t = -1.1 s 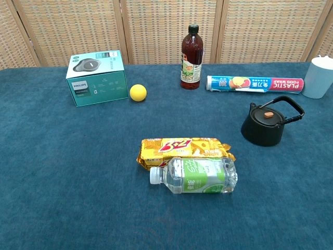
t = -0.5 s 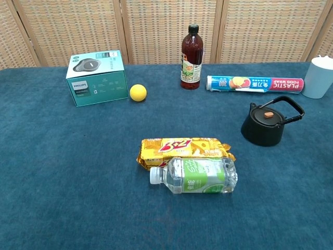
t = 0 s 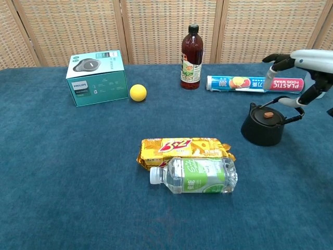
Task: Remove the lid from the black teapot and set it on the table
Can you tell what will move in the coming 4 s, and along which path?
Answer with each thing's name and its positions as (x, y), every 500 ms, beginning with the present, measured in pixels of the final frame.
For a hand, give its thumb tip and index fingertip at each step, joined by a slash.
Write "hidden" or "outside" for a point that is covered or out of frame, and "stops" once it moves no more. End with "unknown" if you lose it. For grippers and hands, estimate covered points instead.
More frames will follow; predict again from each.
black teapot lid: (267, 117) (267, 117) (267, 117) (267, 117) (267, 116) (267, 114) (276, 111) (297, 155) (292, 163)
robot hand: (279, 101)/(266, 89) (269, 110)/(259, 104) (269, 114)/(261, 108) (270, 117)/(260, 110) (271, 117)/(262, 110) (271, 113)/(264, 108) (281, 110)/(273, 105) (308, 155)/(293, 142) (323, 167)/(283, 127)

